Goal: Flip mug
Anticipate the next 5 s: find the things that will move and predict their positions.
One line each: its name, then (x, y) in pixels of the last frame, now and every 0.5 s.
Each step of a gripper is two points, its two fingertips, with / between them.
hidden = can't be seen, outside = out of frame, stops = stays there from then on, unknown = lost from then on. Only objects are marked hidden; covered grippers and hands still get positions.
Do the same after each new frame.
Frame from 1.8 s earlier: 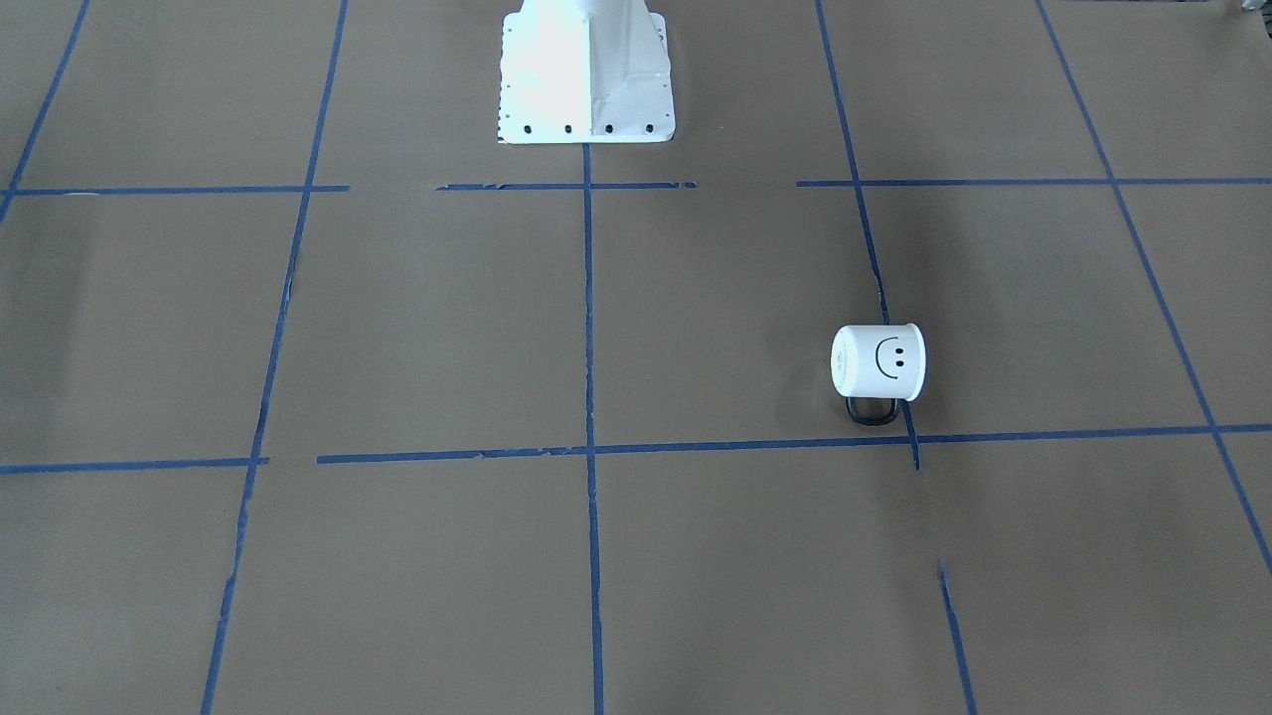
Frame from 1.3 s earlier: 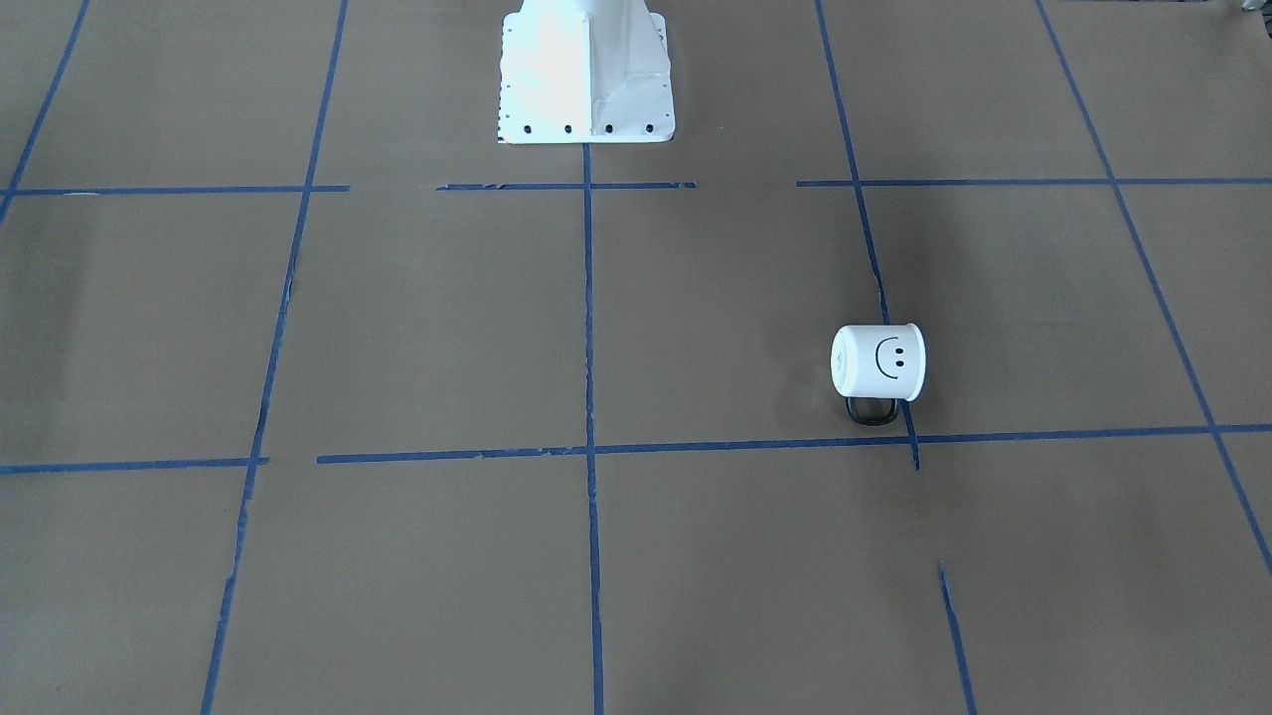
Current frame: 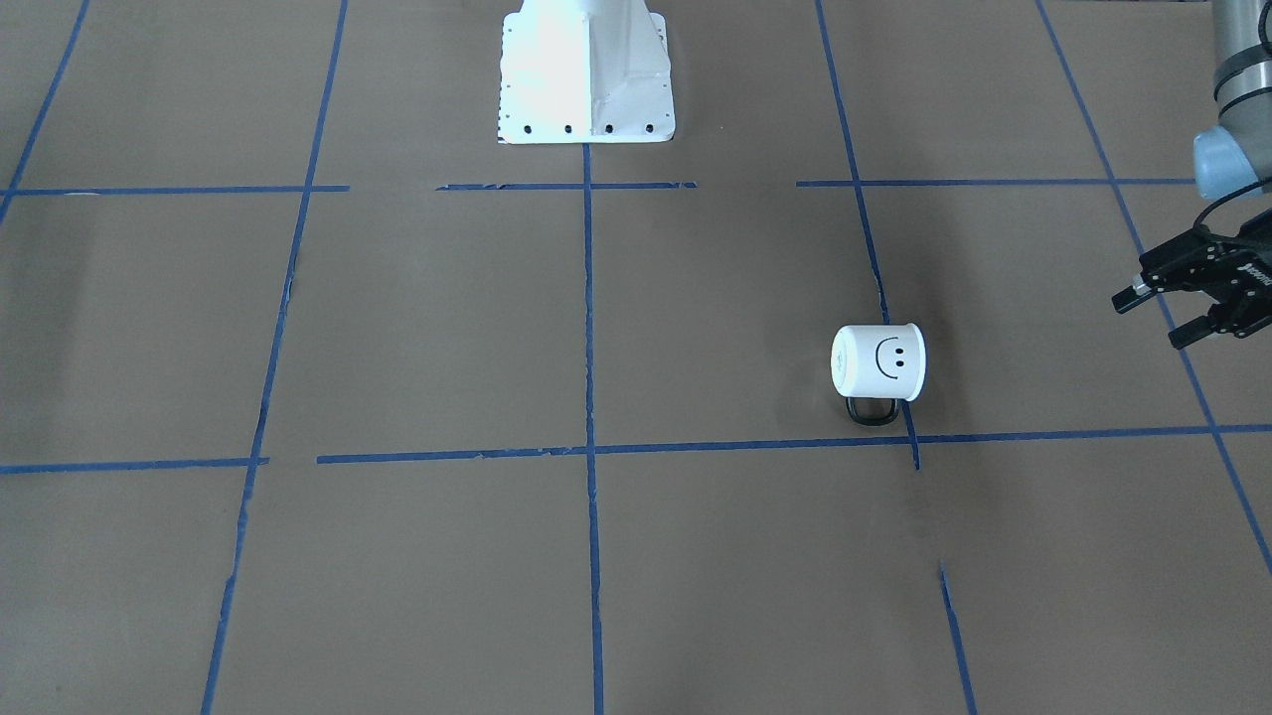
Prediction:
white smiley mug with black handle: (878, 367) (878, 367) (878, 367) (878, 367) (878, 367) (878, 367) (862, 353) (836, 332) (804, 318) (763, 314) (718, 320)
robot's left gripper: (1163, 342)/(1110, 309) (1061, 343)/(1018, 317) (967, 347)/(935, 328) (942, 361)/(914, 345) (924, 365)/(902, 352) (908, 363)/(887, 352) (883, 357)/(876, 353) (847, 322)/(846, 321) (799, 305)/(797, 305) (759, 304)/(756, 304) (708, 310)/(705, 310)

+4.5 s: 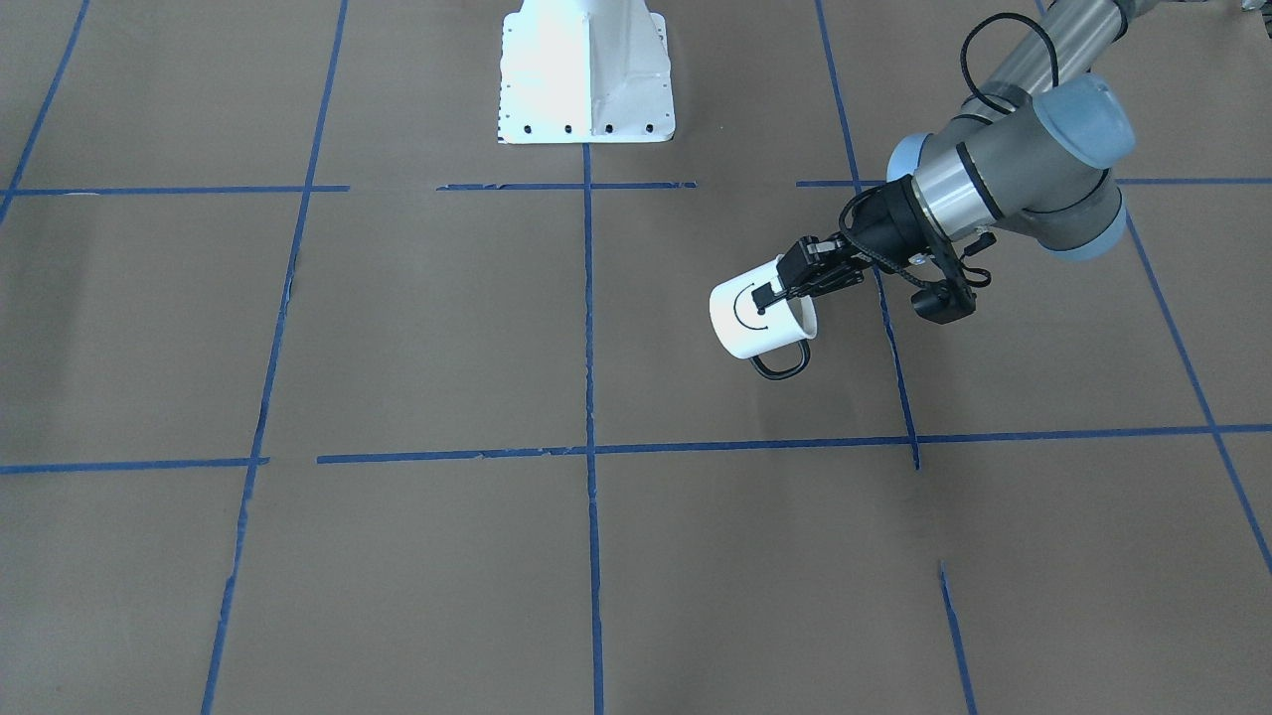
white smiley mug with black handle: (763, 314) (718, 319) (673, 325) (633, 328) (615, 320) (597, 312) (593, 310) stops
robot's left gripper: (759, 304)/(756, 304) (709, 310)/(705, 309) (641, 321)/(636, 321) (593, 315)/(588, 315) (565, 314)/(561, 314) (563, 309)/(559, 309) (562, 306)/(558, 306) (563, 302)/(554, 301) (582, 291)/(517, 287) (645, 297)/(567, 282) (775, 307)/(691, 283)

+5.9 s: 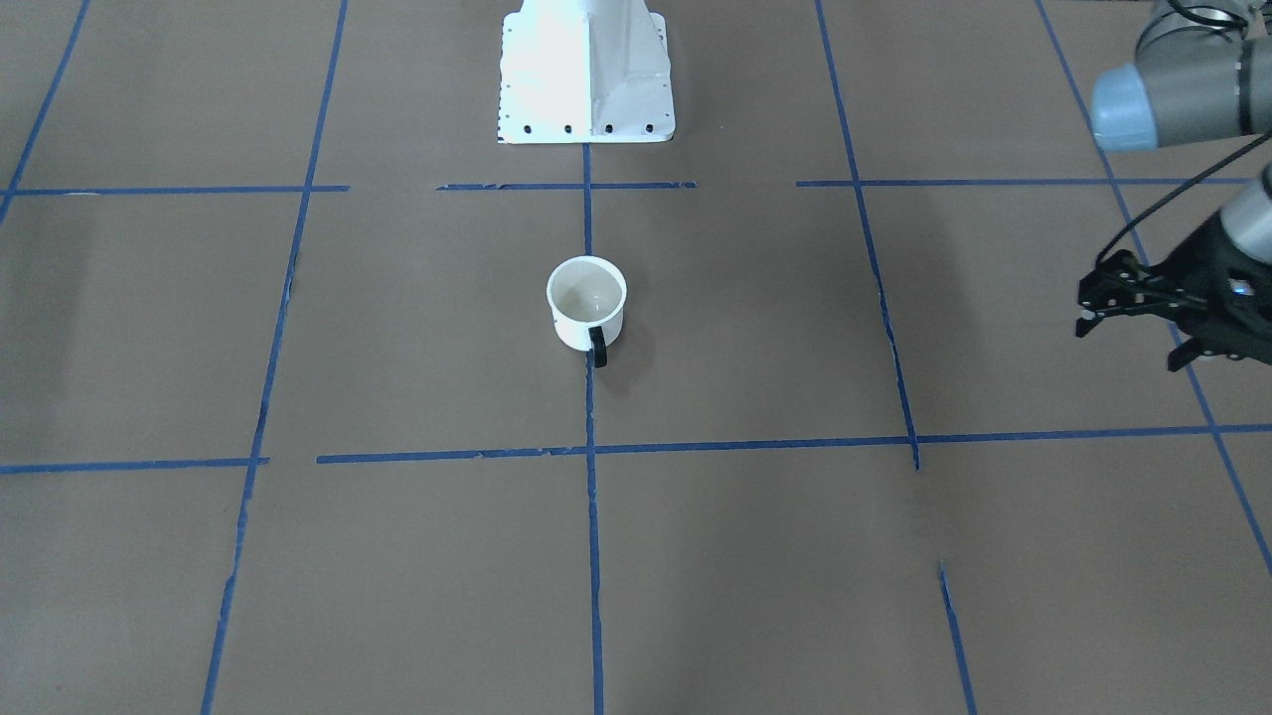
robot's left gripper: (1165, 363)/(1079, 331) outside outside outside outside stops

